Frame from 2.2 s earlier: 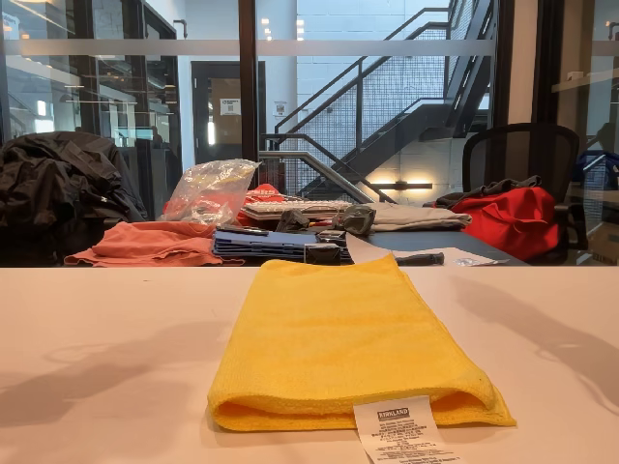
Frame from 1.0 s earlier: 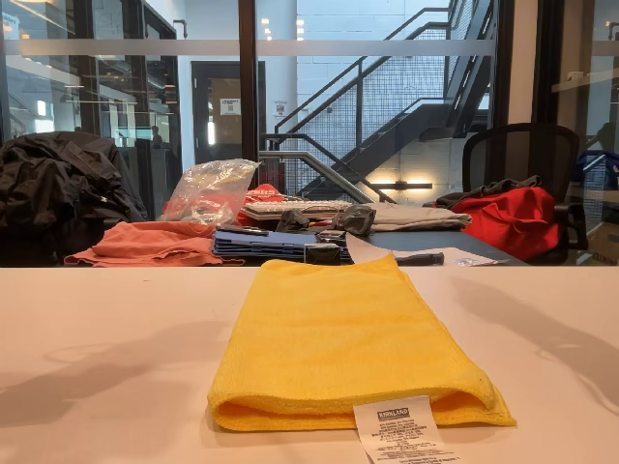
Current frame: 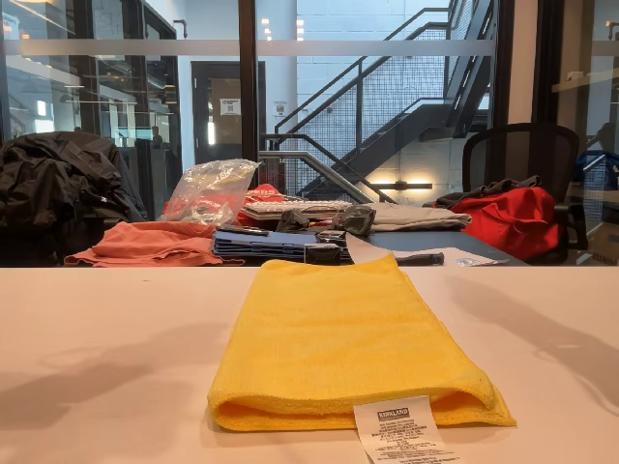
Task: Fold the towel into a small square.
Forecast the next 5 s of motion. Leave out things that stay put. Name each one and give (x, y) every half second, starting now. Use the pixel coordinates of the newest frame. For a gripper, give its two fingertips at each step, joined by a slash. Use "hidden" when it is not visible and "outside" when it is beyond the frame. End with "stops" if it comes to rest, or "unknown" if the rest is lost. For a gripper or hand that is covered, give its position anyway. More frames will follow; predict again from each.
left gripper: outside outside (96, 121)/(136, 82) (85, 146)/(132, 113) (76, 162)/(127, 134) (74, 163)/(125, 135) (76, 165)/(128, 136) (76, 165)/(128, 136) (74, 165)/(128, 137) (75, 170)/(128, 142) (79, 185)/(132, 158)
right gripper: outside outside (503, 50)/(517, 69) (484, 159)/(515, 173) (476, 307)/(517, 315) (467, 384)/(508, 387) (445, 408)/(506, 415) (450, 420)/(524, 426) (461, 407)/(535, 411) (463, 379)/(534, 386) (459, 365)/(528, 375)

